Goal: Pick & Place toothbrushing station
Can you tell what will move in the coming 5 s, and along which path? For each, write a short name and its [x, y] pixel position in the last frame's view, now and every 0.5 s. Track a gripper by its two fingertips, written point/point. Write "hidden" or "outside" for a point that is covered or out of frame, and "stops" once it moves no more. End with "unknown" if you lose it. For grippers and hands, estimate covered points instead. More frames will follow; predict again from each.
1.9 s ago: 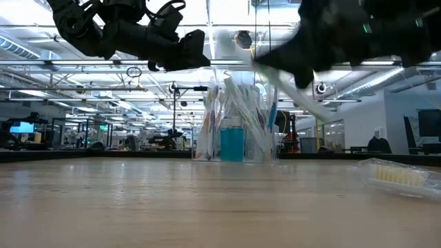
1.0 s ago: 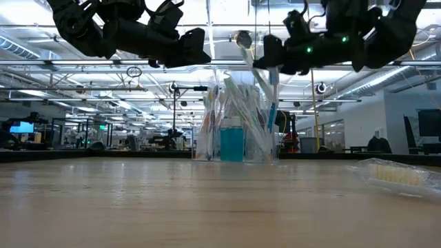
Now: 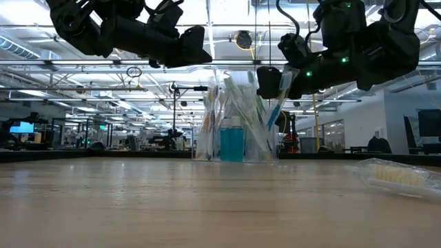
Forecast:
wrapped blue toothbrush: [275, 113] [275, 114] [275, 116] [275, 94] [279, 69] [288, 56] [308, 37] [327, 33] [304, 55] [292, 74] [284, 91]
robot's left gripper: [203, 60]/[212, 58] [204, 59]/[213, 57] [204, 59]/[213, 57] [204, 59]/[213, 56] [204, 58]/[213, 56] [204, 58]/[213, 56] [205, 55]/[214, 52] [206, 47]/[215, 42] [209, 43]/[218, 38] [215, 52]/[222, 48] [222, 67]/[226, 63]
robot's right gripper: [261, 92]/[261, 92] [264, 105]/[264, 105] [263, 106]/[266, 106] [259, 87]/[268, 86] [267, 60]/[276, 59] [271, 49]/[279, 50] [280, 31]/[286, 35] [294, 22]/[298, 27] [284, 50]/[292, 50] [264, 80]/[272, 82] [268, 93]/[276, 95]

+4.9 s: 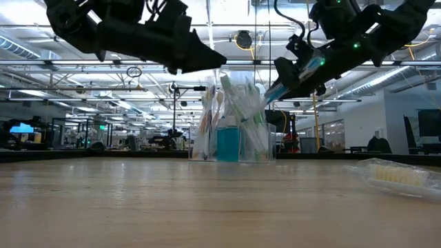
wrapped blue toothbrush: [283, 90] [289, 98] [278, 65] [273, 99] [269, 107] [262, 110] [259, 112] [263, 116] [266, 118] stops
robot's left gripper: [221, 62]/[226, 57] [230, 77]/[235, 73] [230, 75]/[235, 70] [229, 74]/[235, 69] [231, 73]/[236, 68] [232, 72]/[237, 64] [233, 69]/[238, 60] stops
robot's right gripper: [268, 94]/[276, 96] [272, 91]/[276, 90] [261, 59]/[261, 59] [249, 97]/[249, 97] [244, 106]/[245, 105] [241, 99]/[248, 101] [237, 109]/[245, 110] [247, 111]/[256, 112] [250, 109]/[259, 109] [245, 96]/[254, 94] [247, 92]/[254, 86]

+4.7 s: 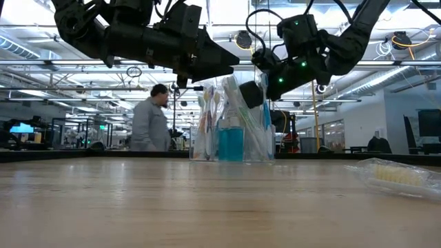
wrapped orange toothbrush: [408, 180] [408, 180] [408, 180] [408, 180] [408, 180] [408, 181] [407, 185] [406, 189] [379, 166] [287, 63] [264, 66]
robot's left gripper: [233, 68]/[238, 59] [233, 68]/[238, 59] [233, 68]/[238, 59] [232, 71]/[237, 64] [199, 57]/[207, 55] [205, 54]/[210, 49] [205, 53]/[210, 45] [204, 45]/[209, 34] [204, 39]/[208, 28] [206, 31]/[210, 20] [208, 22]/[211, 12]
robot's right gripper: [245, 100]/[253, 97] [247, 95]/[254, 89] [253, 84]/[261, 78] [255, 74]/[262, 68] [273, 49]/[280, 42] [312, 46]/[311, 61] [439, 112]/[419, 140] outside/[415, 214] [342, 135]/[341, 135] [258, 14]/[258, 14] [261, 33]/[261, 33]

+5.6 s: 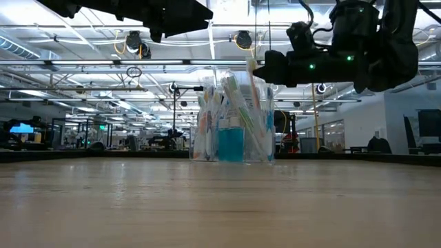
wrapped orange toothbrush: [257, 103] [263, 116] stops
robot's left gripper: [208, 23]/[211, 13] [208, 23]/[211, 13] [208, 23]/[211, 13] [192, 1]/outside outside [123, 16]/[113, 5] [126, 41]/[118, 32] stops
robot's right gripper: [257, 73]/[257, 73] [265, 95]/[265, 95] [265, 86]/[272, 85] [283, 30]/[288, 33] outside [382, 12]/[373, 17] [364, 44]/[364, 44] [358, 54]/[358, 55] stops

